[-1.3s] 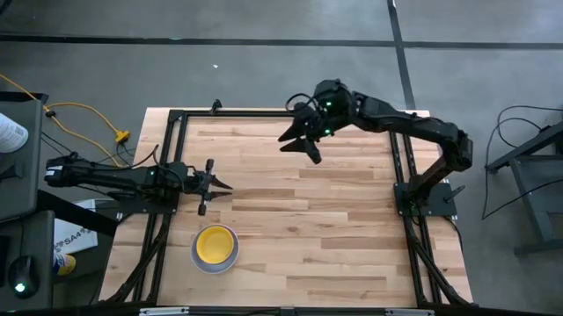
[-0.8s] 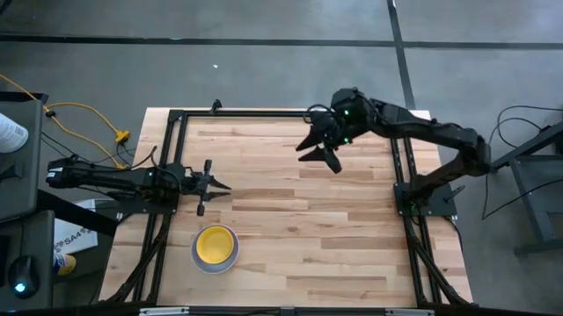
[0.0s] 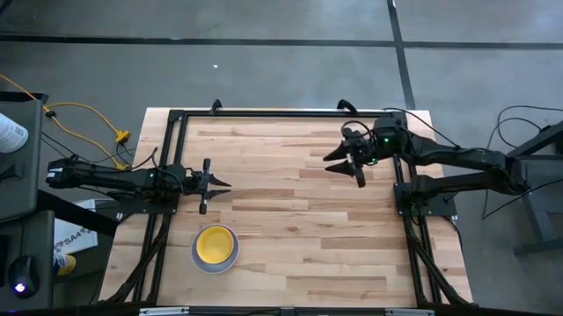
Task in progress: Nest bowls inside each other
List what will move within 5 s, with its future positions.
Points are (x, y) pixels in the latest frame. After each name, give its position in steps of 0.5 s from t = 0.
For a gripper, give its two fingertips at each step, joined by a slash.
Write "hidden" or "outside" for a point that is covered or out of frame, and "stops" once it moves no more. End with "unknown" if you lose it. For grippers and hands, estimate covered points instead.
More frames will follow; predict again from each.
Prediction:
robot's right gripper: (324, 168)/(322, 160) (323, 170)/(322, 163) (322, 169)/(321, 162) (323, 172)/(322, 164) (336, 182)/(334, 174) (341, 182)/(340, 175) (342, 174)/(343, 167) (343, 175)/(346, 169) (345, 182)/(347, 175) (346, 186)/(346, 179) (346, 187)/(346, 179)

